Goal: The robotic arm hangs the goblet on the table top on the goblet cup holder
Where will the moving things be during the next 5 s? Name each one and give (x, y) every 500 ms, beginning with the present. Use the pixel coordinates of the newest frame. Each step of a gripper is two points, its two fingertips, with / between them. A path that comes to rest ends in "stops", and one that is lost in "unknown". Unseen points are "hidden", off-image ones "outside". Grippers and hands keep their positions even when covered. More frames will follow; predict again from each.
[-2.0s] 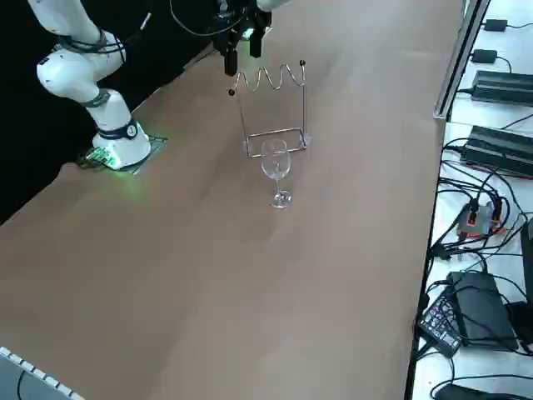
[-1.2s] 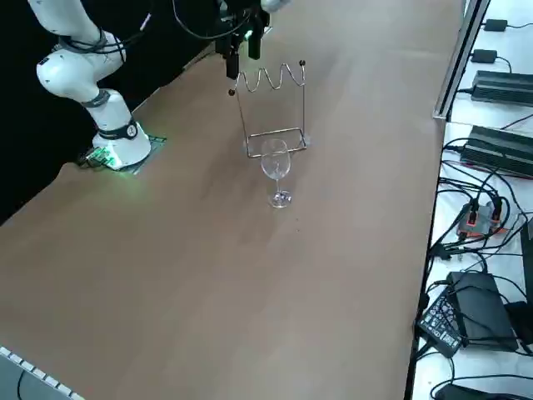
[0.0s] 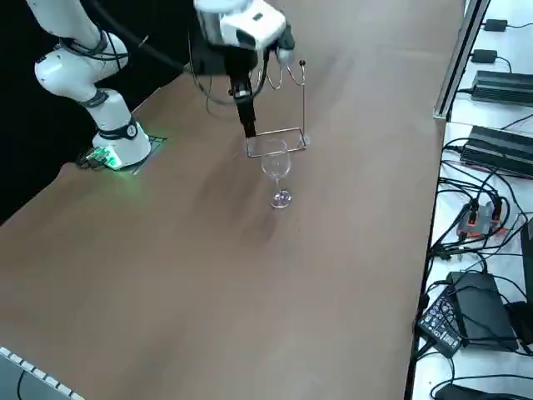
black two-finger gripper: (251, 138)/(252, 110) (267, 167)/(259, 143) (283, 197)/(266, 177) (292, 212)/(269, 193) (299, 216)/(272, 200) (304, 210)/(274, 195) (304, 207)/(273, 193) (303, 204)/(272, 190) (301, 202)/(272, 188) (304, 199)/(273, 187) (305, 198)/(275, 186)

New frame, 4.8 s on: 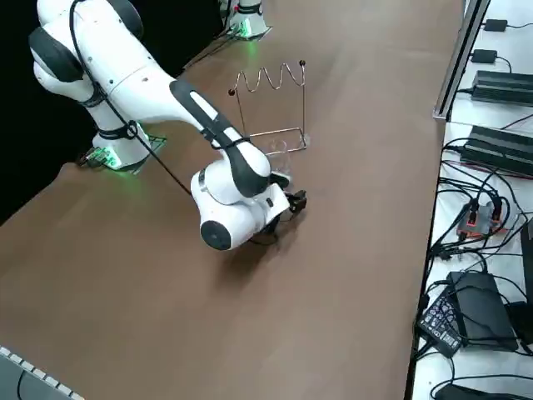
clear glass goblet: (277, 171) (278, 171) (280, 172) (281, 173) (281, 174) (281, 174) (281, 175) (283, 176) (284, 177) (287, 178) (289, 185)
black two-finger gripper: (305, 198)/(274, 186) (304, 197)/(275, 186) (301, 196)/(277, 187) (297, 196)/(278, 189) (294, 195)/(279, 190) (291, 195)/(280, 191) (288, 194)/(281, 192) (289, 197)/(282, 194) (290, 199)/(283, 197) (293, 204)/(286, 201) (290, 211)/(284, 207)

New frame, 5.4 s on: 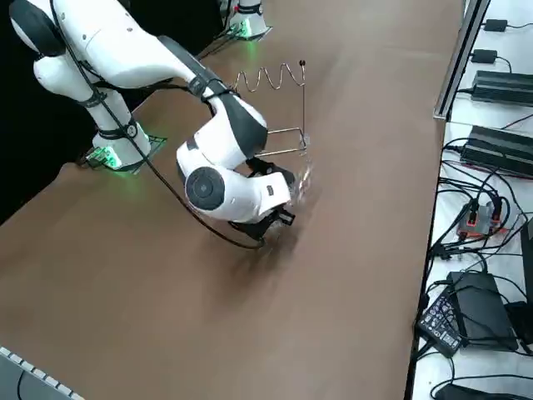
clear glass goblet: (290, 191) (295, 196) (297, 194) (298, 190) (294, 182) (286, 171) (279, 156) (278, 139) (282, 124) (286, 112) (291, 107)
black two-finger gripper: (288, 216)/(282, 211) (287, 217)/(282, 211) (283, 211)/(279, 205) (278, 204)/(276, 198) (270, 190)/(270, 184) (259, 169)/(262, 163) (252, 148)/(257, 143) (255, 127)/(261, 123) (266, 104)/(273, 101) (275, 88)/(282, 86) (281, 81)/(289, 79)

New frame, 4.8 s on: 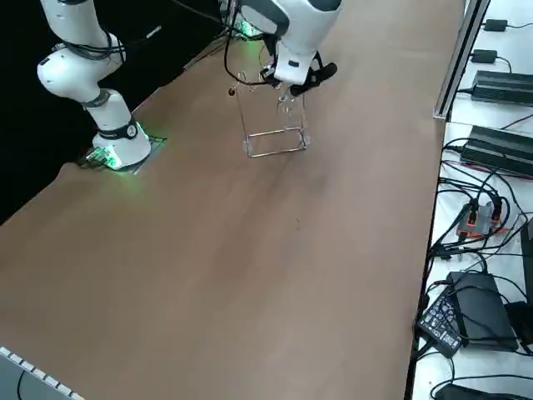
clear glass goblet: (288, 107) (294, 106) (300, 104) (305, 102) (308, 102) (311, 103) (313, 104) (313, 102) (313, 100) stops
black two-finger gripper: (278, 82)/(286, 80) (284, 80)/(292, 79) (290, 79)/(298, 77) (295, 78)/(303, 76) (299, 78)/(306, 76) (301, 78)/(309, 77) (304, 79)/(312, 77) (305, 77)/(312, 76) (305, 75)/(312, 74) stops

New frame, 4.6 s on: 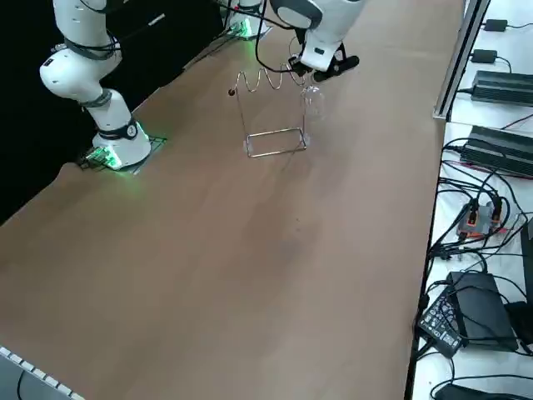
clear glass goblet: (311, 97) (312, 96) (313, 96) (313, 95) (312, 93) (309, 95) (303, 98) (298, 98) (292, 99) (296, 100) (298, 101)
black two-finger gripper: (305, 72)/(312, 71) (305, 72)/(313, 70) (305, 71)/(313, 70) (305, 70)/(313, 69) (303, 68)/(311, 67) (300, 70)/(308, 68) (296, 73)/(303, 71) (292, 74)/(299, 72) (287, 75)/(295, 73) (291, 76)/(298, 75) (293, 78)/(301, 76)

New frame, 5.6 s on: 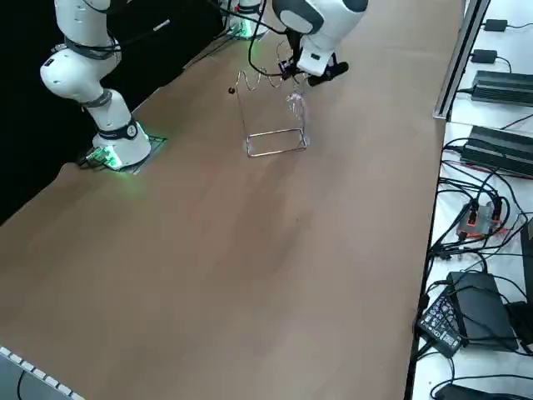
black two-finger gripper: (291, 78)/(301, 77) (289, 79)/(305, 77) (286, 81)/(310, 77) (291, 87)/(312, 79) (297, 96)/(315, 83) (304, 105)/(317, 86) (283, 90)/(297, 69) (265, 84)/(281, 62) (258, 94)/(276, 72) (251, 88)/(269, 67) (245, 84)/(263, 63)

